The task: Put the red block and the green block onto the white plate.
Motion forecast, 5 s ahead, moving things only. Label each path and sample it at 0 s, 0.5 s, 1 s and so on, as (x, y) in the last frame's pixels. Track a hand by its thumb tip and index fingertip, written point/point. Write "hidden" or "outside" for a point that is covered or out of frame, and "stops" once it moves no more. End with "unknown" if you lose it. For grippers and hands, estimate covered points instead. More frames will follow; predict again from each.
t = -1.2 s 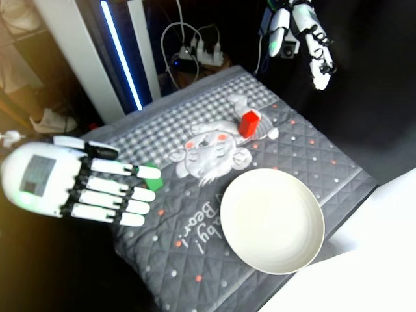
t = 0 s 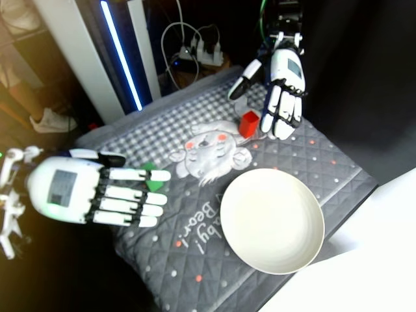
red block: (249, 124) (249, 124) (249, 124) (250, 123) (251, 123) (258, 126) (291, 171) (299, 215) (285, 236) stops
green block: (152, 177) (152, 177) (152, 177) (158, 174) (163, 171) (178, 170) hidden hidden (276, 189) stops
left robot hand: (124, 160)/(170, 175) (137, 147)/(188, 159) (139, 151)/(187, 169) (145, 157)/(186, 170) (152, 163)/(184, 172) (166, 165)/(195, 173) (233, 171)/(261, 179) (261, 157)/(307, 169) (234, 129)/(301, 148) (177, 115)/(223, 139) (120, 102)/(146, 129)
right robot hand: (231, 97)/(264, 131) (230, 101)/(261, 133) (227, 106)/(252, 141) (233, 111)/(248, 136) (238, 115)/(245, 130) (247, 121)/(249, 132) (293, 158)/(315, 170) (303, 163)/(346, 184) (277, 129)/(333, 161) (267, 81)/(328, 114) (257, 32)/(323, 66)

